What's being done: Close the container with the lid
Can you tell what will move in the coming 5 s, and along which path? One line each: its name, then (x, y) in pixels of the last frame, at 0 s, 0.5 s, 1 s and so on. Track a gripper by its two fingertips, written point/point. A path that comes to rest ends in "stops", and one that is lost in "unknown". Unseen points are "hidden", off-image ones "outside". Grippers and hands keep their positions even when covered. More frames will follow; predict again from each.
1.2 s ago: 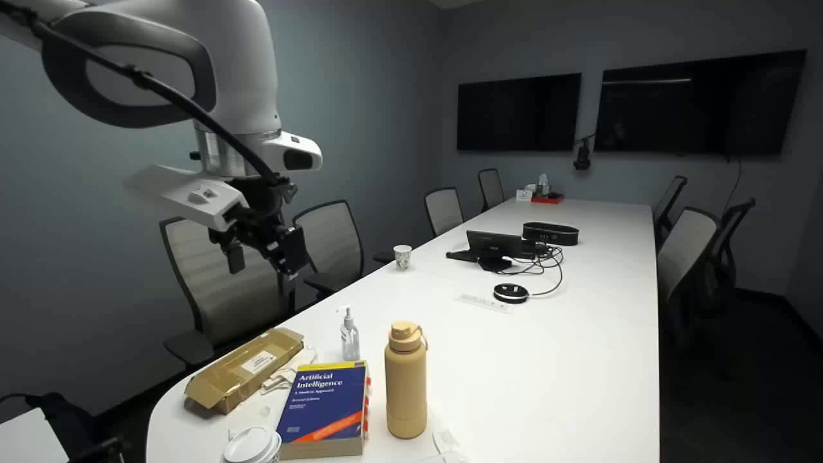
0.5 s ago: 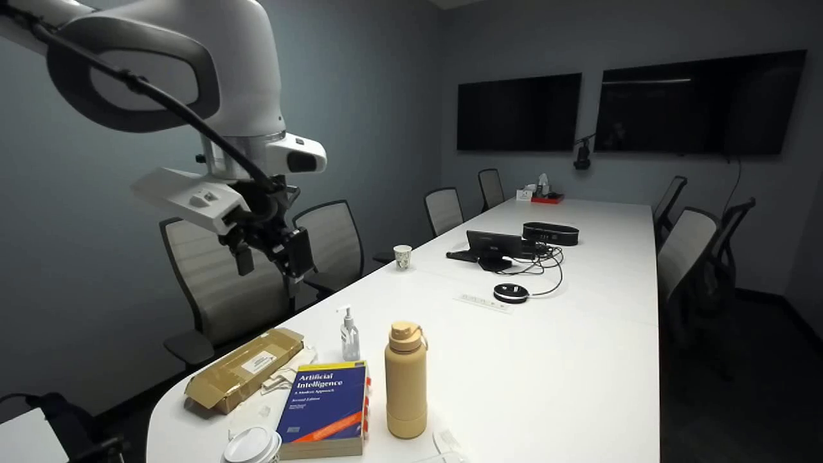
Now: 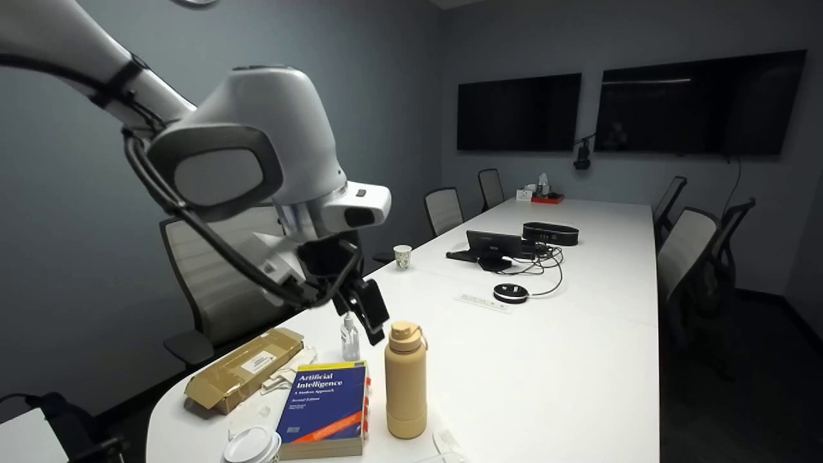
gripper: (376, 337)/(345, 312) (432, 436)/(408, 396) outside/(431, 456) outside outside outside outside outside outside/(400, 446) outside/(400, 435) (424, 449)/(413, 403)

